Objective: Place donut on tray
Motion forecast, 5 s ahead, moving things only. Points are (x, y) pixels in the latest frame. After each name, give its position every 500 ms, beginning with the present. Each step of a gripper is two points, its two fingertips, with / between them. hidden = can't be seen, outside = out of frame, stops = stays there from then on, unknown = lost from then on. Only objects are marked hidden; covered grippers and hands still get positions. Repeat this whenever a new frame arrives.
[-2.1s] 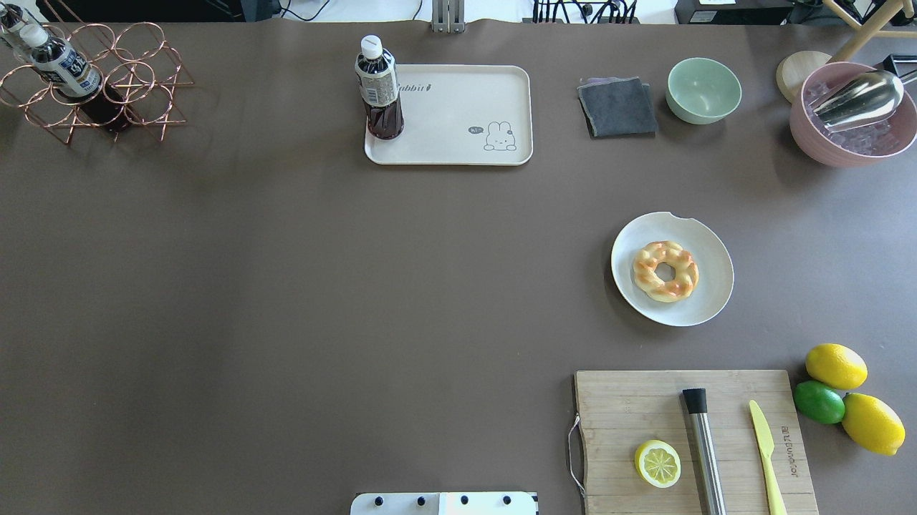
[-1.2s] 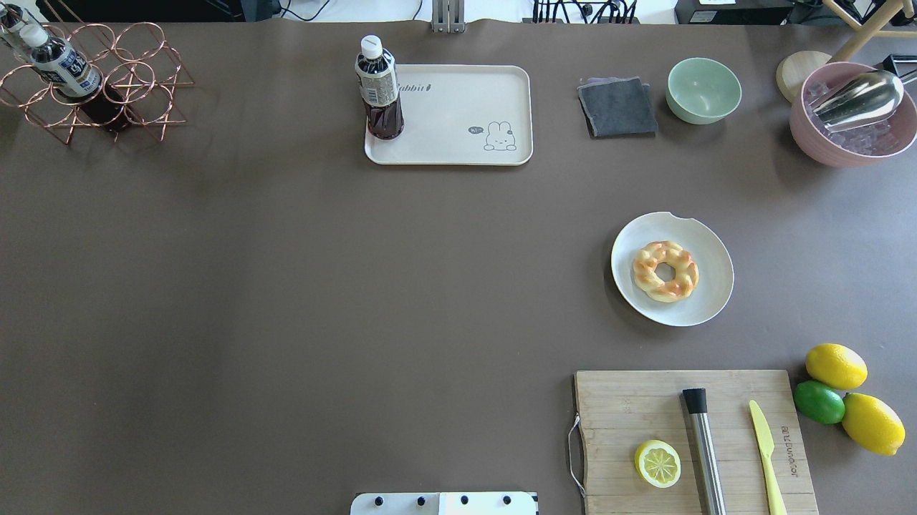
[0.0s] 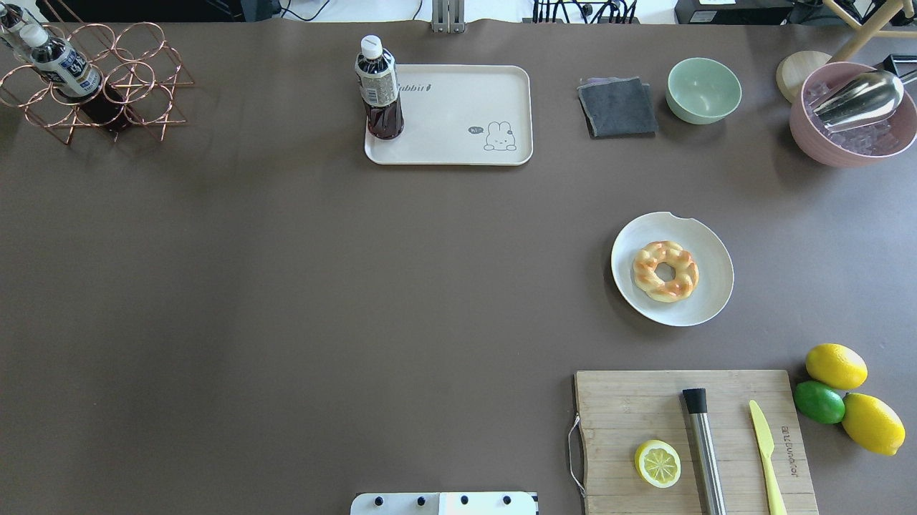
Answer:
black robot gripper: outside outside outside outside outside outside outside (838, 175)/(890, 185) (800, 193)/(851, 204) (736, 224)/(786, 237) (726, 244)/(777, 255)

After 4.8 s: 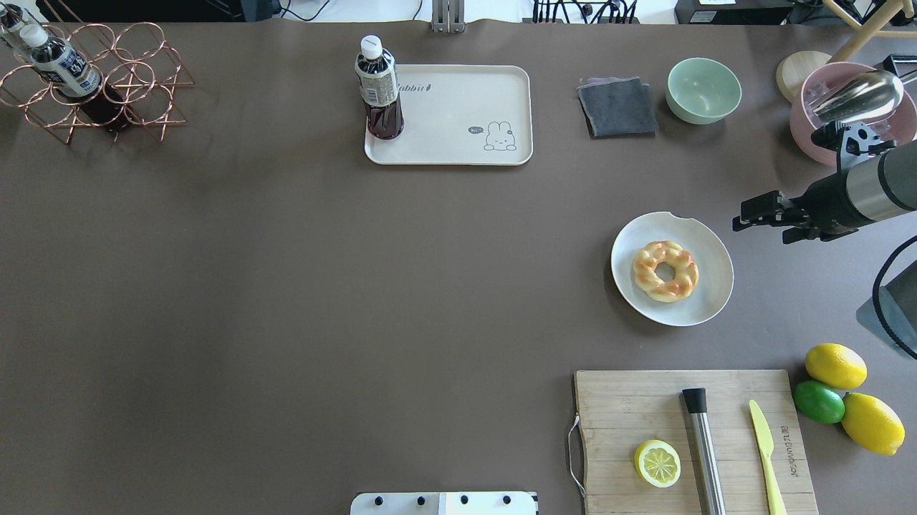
white round plate: (672, 269) (672, 269) (672, 269) (672, 269) (682, 258) (701, 238) (703, 223) (620, 139) (524, 97) (503, 92) (490, 93)
golden braided donut: (666, 270) (666, 270) (666, 270) (666, 270) (675, 259) (692, 238) (694, 225) (614, 141) (523, 97) (503, 92) (492, 93)
black robot gripper: (734, 226)/(784, 239) (717, 268)/(768, 276) (713, 276)/(759, 282) (716, 283)/(736, 286) (731, 273)/(739, 274) (757, 248)/(765, 249) (762, 233)/(769, 236) (672, 166)/(680, 169) (569, 131)/(576, 134) (548, 126)/(554, 129) (526, 119)/(534, 126)

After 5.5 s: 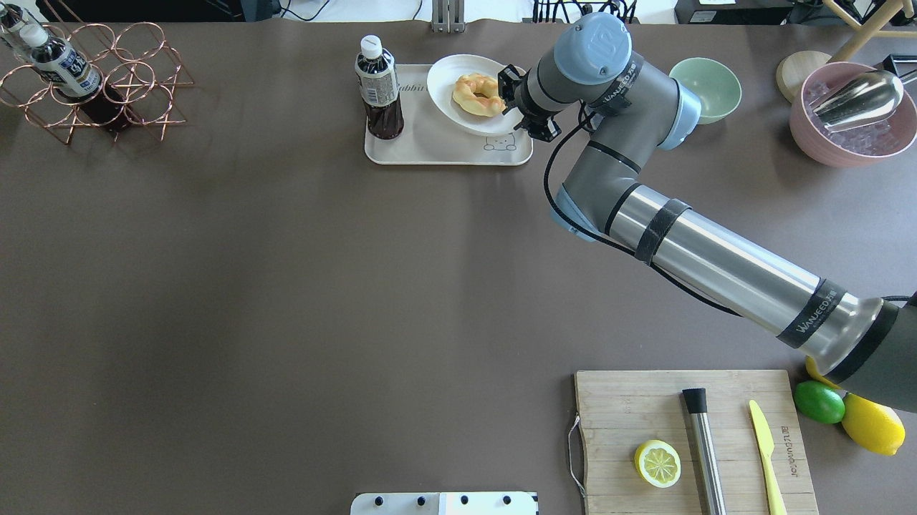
black robot gripper: (504, 112)/(514, 123) (505, 91)/(525, 117) (506, 70)/(536, 110) (548, 58)/(579, 104) (675, 64)/(690, 98) (777, 73)/(784, 101) outside outside outside outside outside

